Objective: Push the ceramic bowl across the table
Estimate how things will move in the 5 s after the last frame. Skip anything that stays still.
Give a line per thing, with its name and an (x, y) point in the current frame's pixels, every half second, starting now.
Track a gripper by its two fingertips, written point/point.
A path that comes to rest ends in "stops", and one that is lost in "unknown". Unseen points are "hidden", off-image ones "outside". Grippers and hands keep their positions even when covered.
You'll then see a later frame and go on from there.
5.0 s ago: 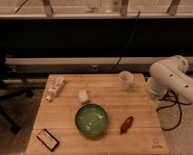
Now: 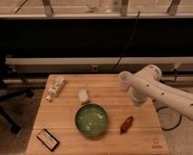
robot's right gripper: (136, 116)/(128, 96) (134, 117)/(126, 97) (132, 118)/(123, 98) (129, 119)/(120, 100) (127, 120)/(117, 101) (126, 121)/(116, 102) (124, 121)/(114, 103) (123, 122)/(114, 103) (122, 122)/(112, 104) (121, 122)/(112, 104) (118, 120)/(112, 108)

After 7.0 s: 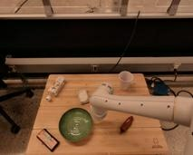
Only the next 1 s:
green ceramic bowl: (76, 125) (72, 126) (69, 126)
robot's right gripper: (96, 122)/(95, 121) (92, 123)/(91, 122) (89, 125)/(88, 124)

